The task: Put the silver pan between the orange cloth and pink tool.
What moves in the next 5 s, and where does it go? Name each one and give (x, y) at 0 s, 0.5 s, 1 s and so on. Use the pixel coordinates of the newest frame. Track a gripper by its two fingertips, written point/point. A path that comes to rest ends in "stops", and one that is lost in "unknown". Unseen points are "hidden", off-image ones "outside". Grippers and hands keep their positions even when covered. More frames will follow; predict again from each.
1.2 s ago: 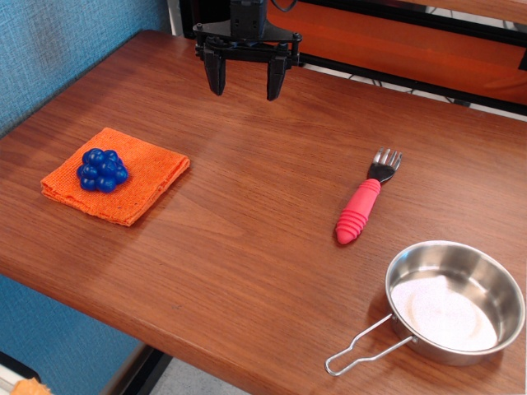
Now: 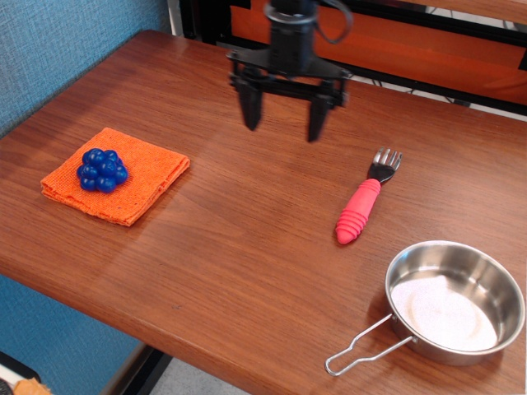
silver pan: (452, 304) (452, 304) (452, 304) (452, 304) (452, 303) (431, 273) (397, 224) (364, 174) (329, 143) (294, 138) (278, 140)
black robot gripper: (252, 129)/(311, 141) (310, 190)/(374, 215) (346, 233)/(411, 268) (359, 264)/(419, 306) (366, 281)/(408, 316) (358, 259)/(383, 280) (329, 217)/(350, 230) (301, 175)/(316, 180) (272, 149)/(285, 149) (243, 147)/(255, 146) (227, 151)/(242, 148)

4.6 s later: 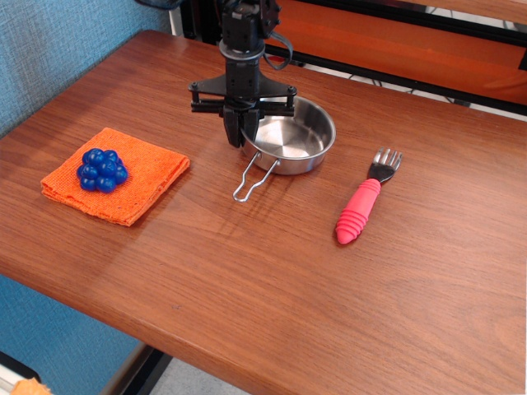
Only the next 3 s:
silver pan: (287, 137) (276, 140) stops
black robot gripper: (237, 146)/(249, 145) (225, 152)/(241, 149) (207, 142)/(246, 144) (246, 135)/(299, 143) (288, 141)/(354, 154) (371, 130)/(450, 152) (436, 119)/(525, 146)

